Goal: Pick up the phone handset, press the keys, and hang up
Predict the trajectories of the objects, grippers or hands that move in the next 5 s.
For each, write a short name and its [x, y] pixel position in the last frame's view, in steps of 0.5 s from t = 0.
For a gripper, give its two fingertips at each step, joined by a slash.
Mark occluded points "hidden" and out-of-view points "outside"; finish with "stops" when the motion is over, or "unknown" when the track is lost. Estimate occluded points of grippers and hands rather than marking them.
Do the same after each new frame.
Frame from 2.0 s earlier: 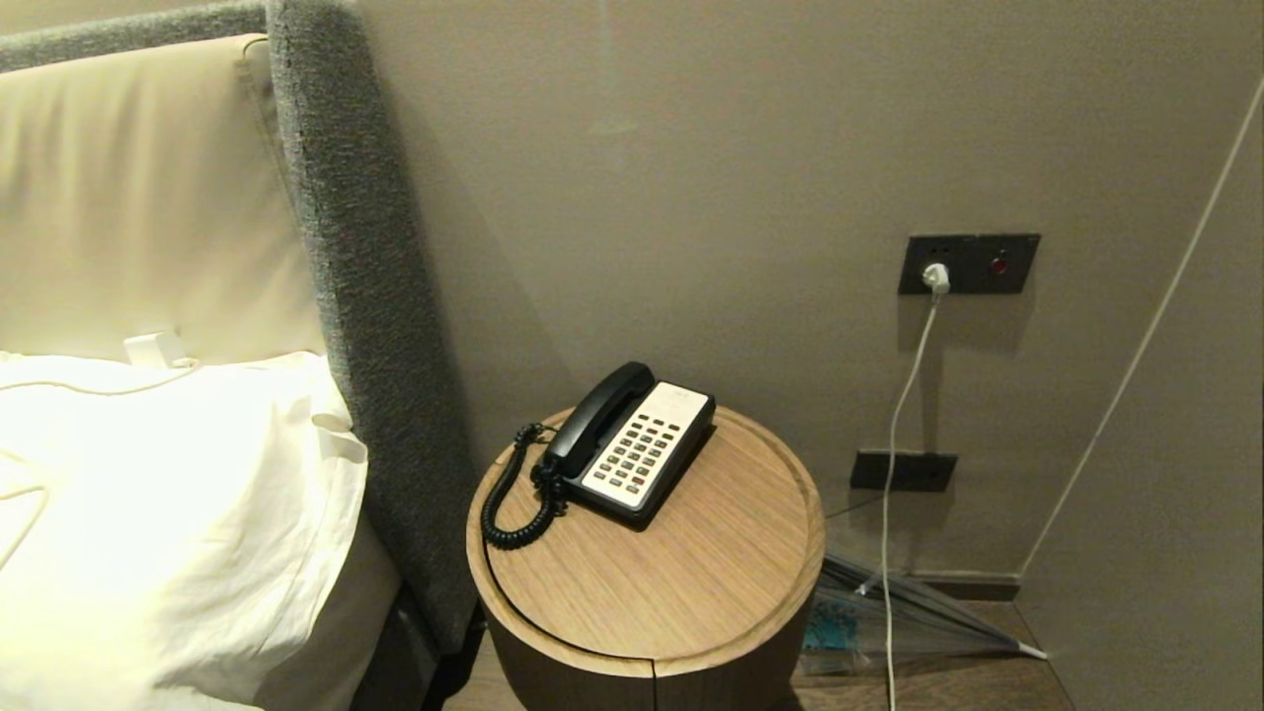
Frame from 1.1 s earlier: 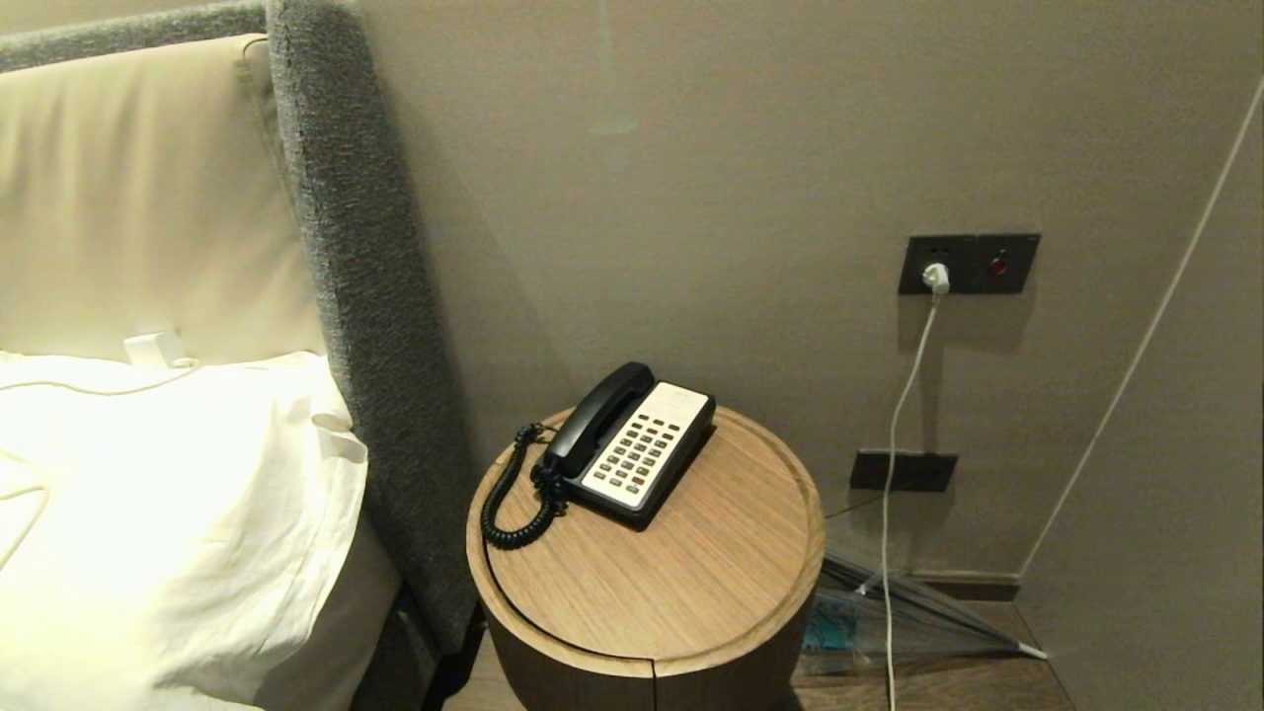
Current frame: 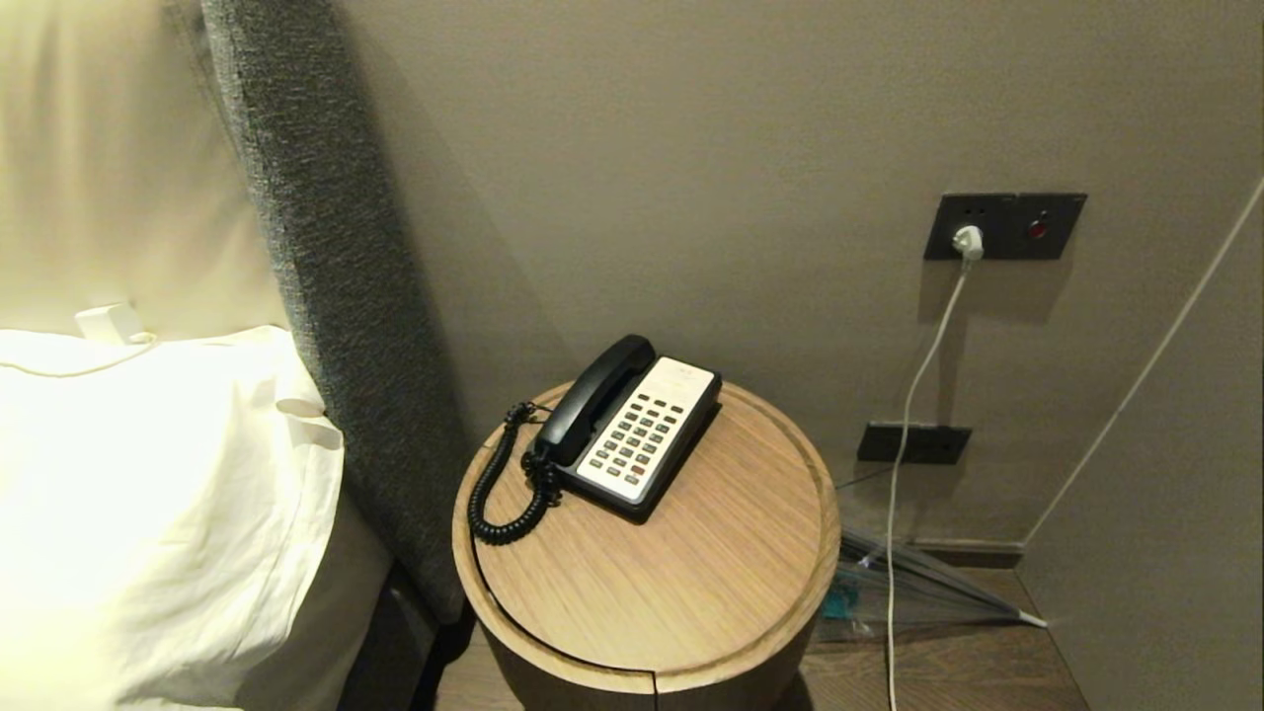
black phone handset: [594, 401] [588, 382] [582, 363] [576, 347] [569, 336] stops
robot's left gripper: outside outside outside outside outside outside outside outside [339, 319]/[342, 320] [474, 379]/[478, 381] [465, 342]/[534, 372]

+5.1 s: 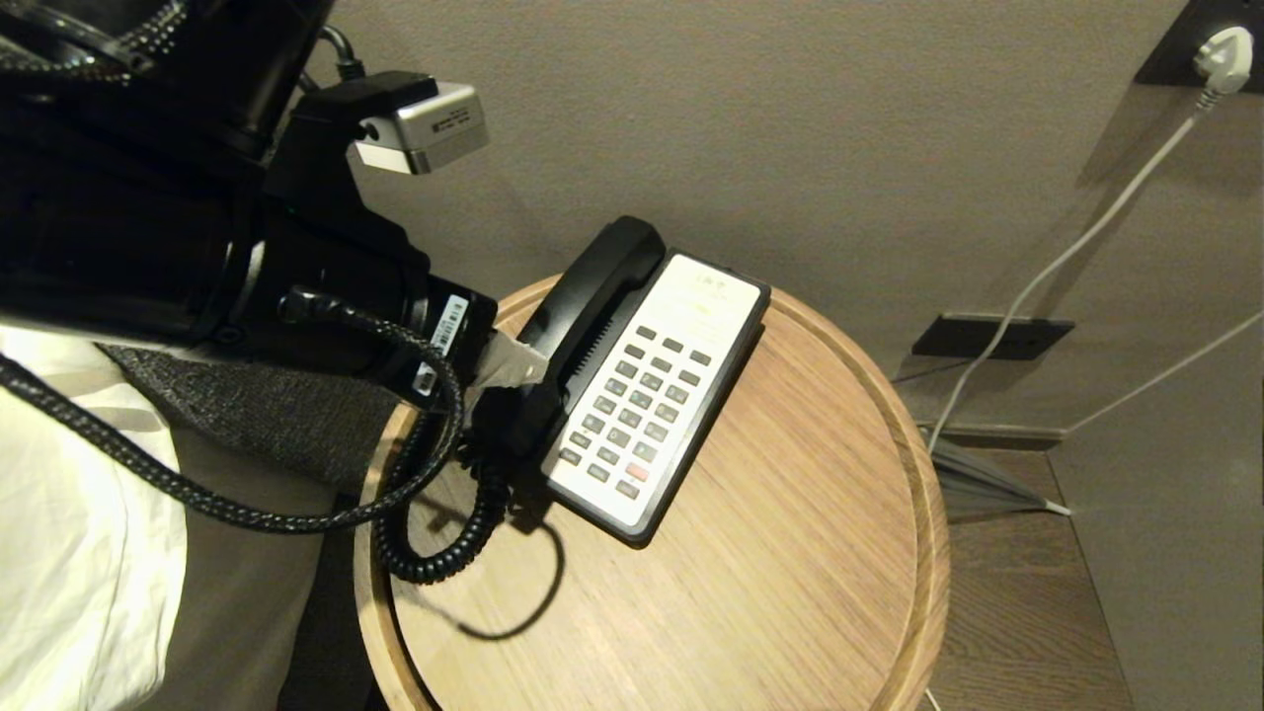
black phone handset: [569, 336] [569, 336] [569, 336] [569, 336] [569, 336] [567, 333] [552, 331] [519, 304] [430, 241] [245, 232] [87, 245]
robot's left gripper: [465, 337]/[541, 370] [488, 308]/[588, 357] [496, 327]/[599, 390] [500, 331]/[604, 395] [528, 344]/[570, 368] [527, 346]/[567, 368] [517, 333]/[557, 356] [478, 297]/[522, 318] [407, 249]/[457, 261] [209, 203]/[252, 173] [71, 324]/[76, 268]

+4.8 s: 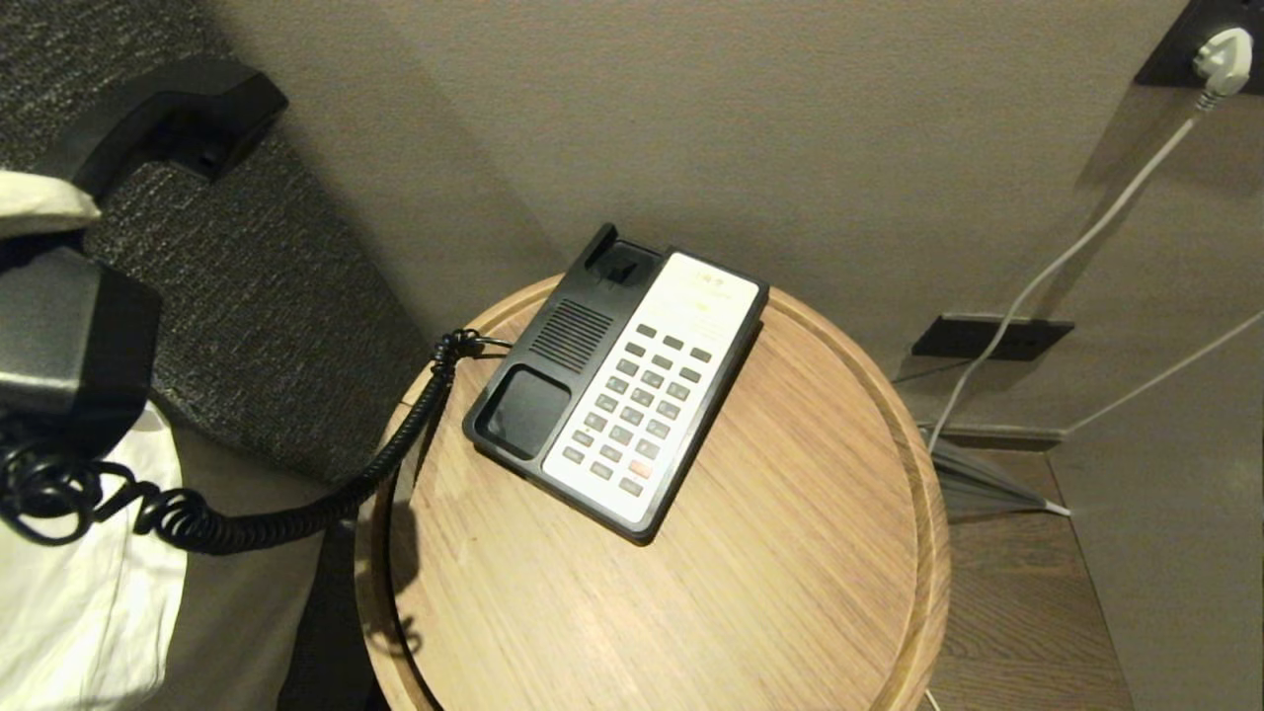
black phone handset: [105, 253] [64, 257] [38, 357] [47, 410] [42, 390] [30, 364] [25, 354] [37, 374] [47, 387] [57, 400] [65, 410]
robot's left gripper: [82, 280]/[97, 218] [43, 287]/[10, 225] [1, 438]/outside [27, 481]/outside [11, 455]/outside [11, 456]/outside outside [19, 459]/outside [22, 459]/outside [39, 470]/outside [45, 476]/outside
robot's right gripper: outside outside outside outside outside outside outside [958, 220]/[960, 221] [764, 285]/[766, 286] [704, 363]/[707, 363] [697, 372]/[700, 372]

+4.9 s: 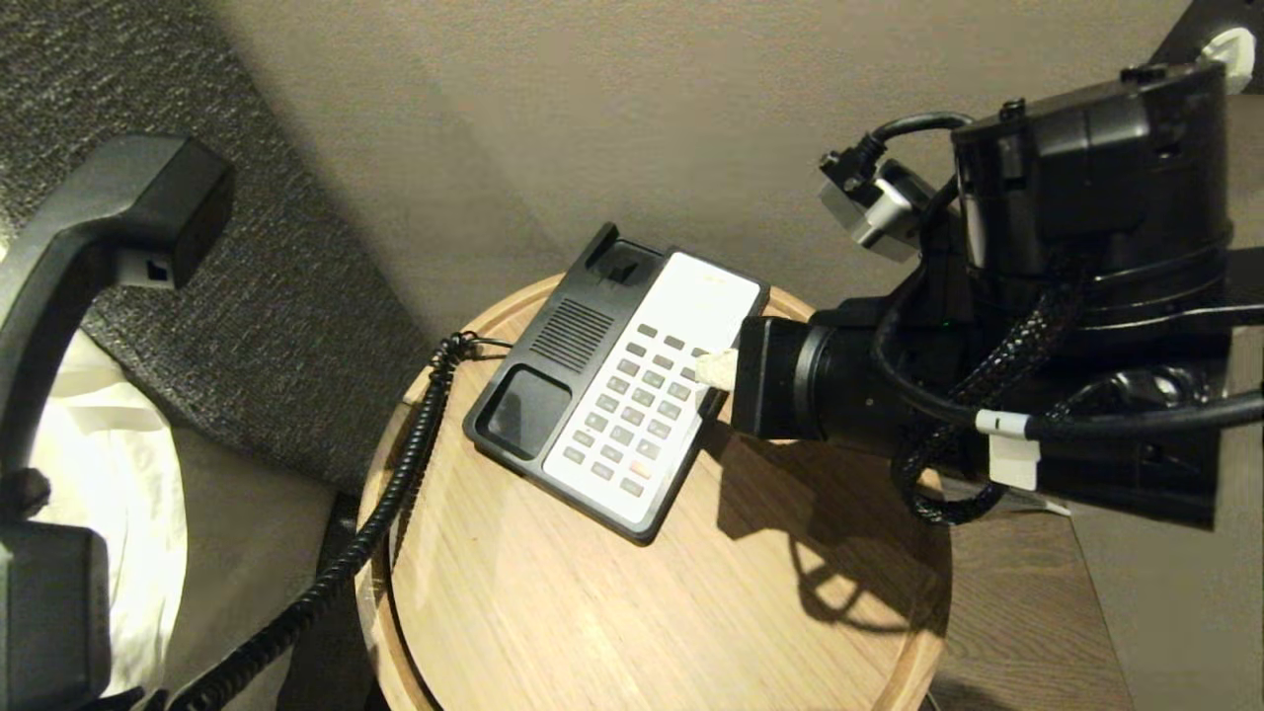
black phone handset: [65, 409] [65, 413] [65, 417] [65, 421] [67, 424] [69, 428] [71, 433] [70, 435] [67, 436] stops
robot's left gripper: [46, 476]/outside [46, 477]/outside [51, 482]/[5, 462] [48, 485]/[1, 466] [50, 489]/[3, 470] [42, 489]/outside [52, 496]/[7, 479] [52, 497]/[6, 480] [47, 501]/outside [45, 502]/outside [53, 508]/[4, 494]
robot's right gripper: [702, 374]/[705, 374] [694, 387]/[697, 387] [685, 386]/[688, 386] [683, 403]/[685, 403] [685, 410]/[687, 410] [683, 391]/[686, 391] [681, 395]/[684, 395] [679, 401]/[681, 402] [674, 407]/[677, 407] [671, 407]/[674, 407] [658, 406]/[661, 407]

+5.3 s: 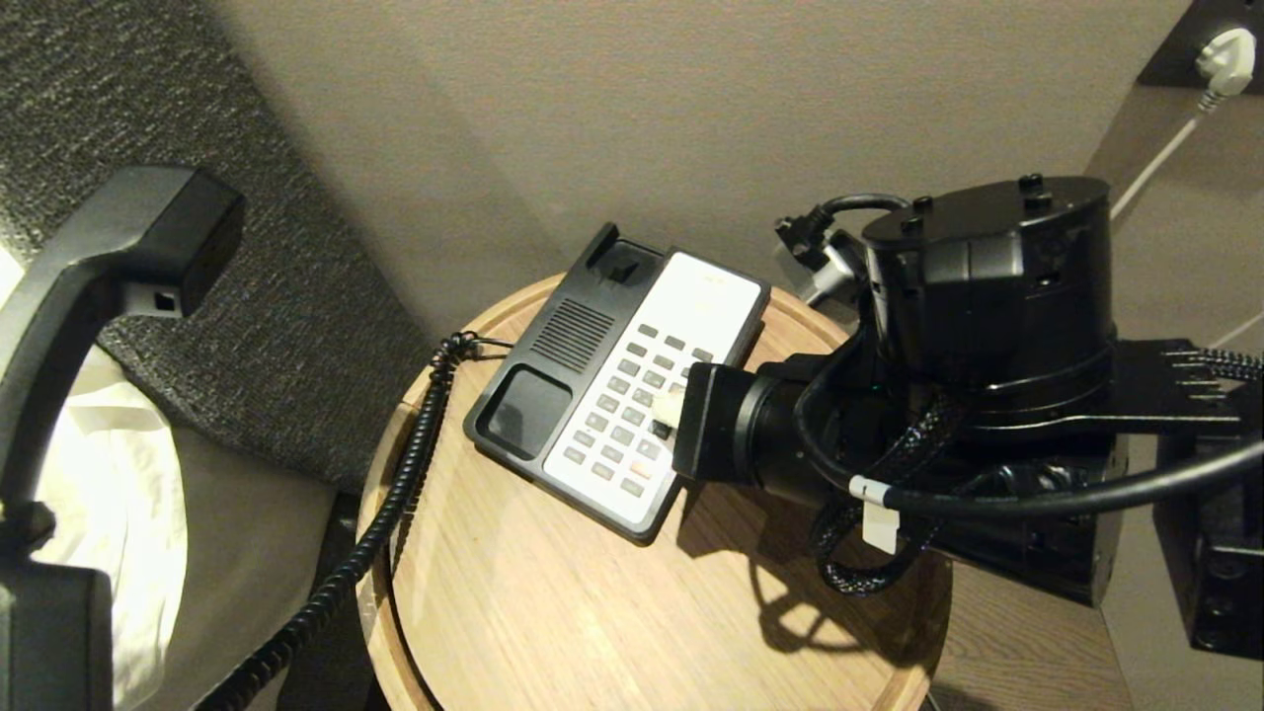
robot's left gripper: [49, 510]/outside [49, 510]/outside [45, 508]/outside [39, 506]/outside [38, 508]/outside [39, 510]/outside [37, 510]/outside [38, 511]/outside [32, 510]/outside [28, 510]/outside [21, 507]/outside
robot's right gripper: [658, 410]/[660, 410] [659, 418]/[661, 418] [656, 425]/[659, 425] [654, 429]/[656, 429] [650, 422]/[653, 422] [633, 441]/[636, 441] [631, 471]/[634, 471] [628, 484]/[631, 484] [629, 485]/[632, 485] [630, 493]/[633, 493] [627, 498]/[630, 498]

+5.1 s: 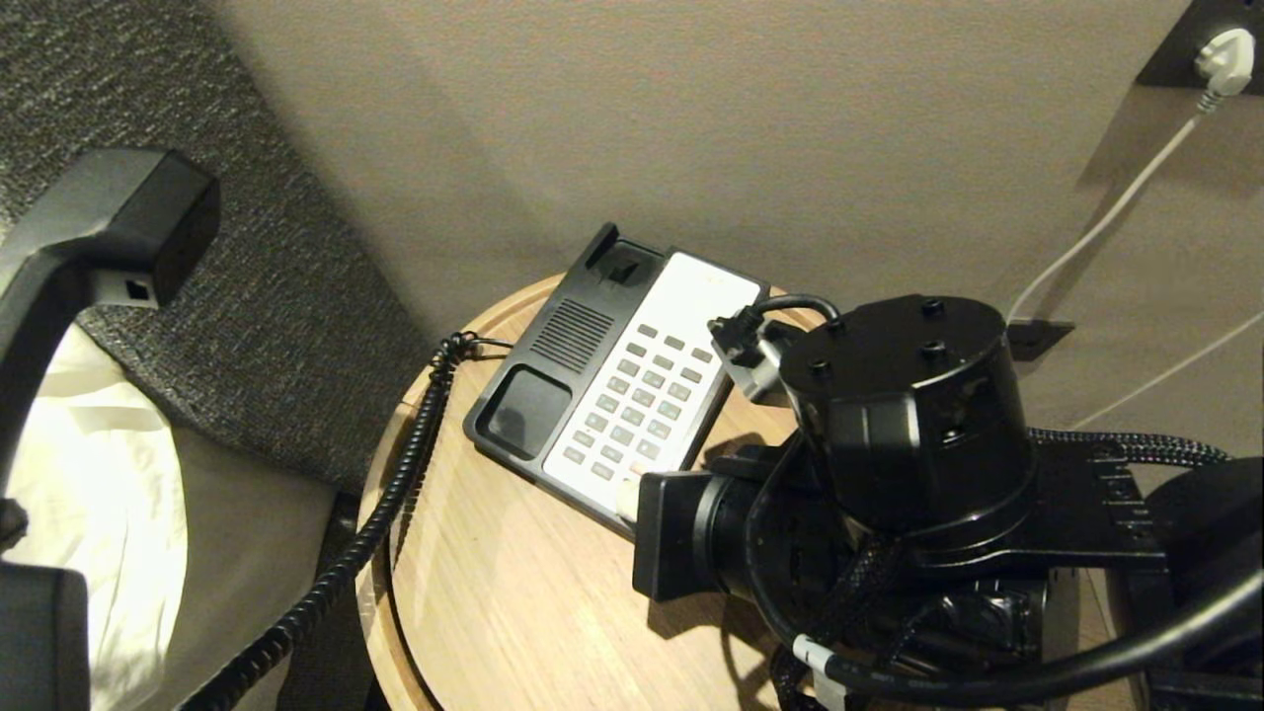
black phone handset: [43, 434] [54, 449] [54, 449] [52, 447] [52, 446] [53, 446] [64, 446] [147, 447] [229, 448] [388, 371] [484, 324]
robot's left gripper: [20, 506]/outside [31, 514]/outside [36, 517]/outside [31, 514]/outside [26, 511]/outside [27, 511]/outside [33, 515]/outside [68, 535]/[26, 533] [193, 481]/[206, 503] [368, 361]/[406, 388] [474, 333]/[513, 356]
robot's right gripper: [626, 498]/[629, 498] [632, 487]/[635, 487] [634, 483]/[638, 482] [632, 490]/[635, 489] [639, 490]/[642, 490] [642, 492]/[646, 492] [649, 474]/[652, 474] [667, 455]/[670, 455] [758, 386]/[761, 387] [837, 350]/[840, 351] [899, 378]/[901, 378]

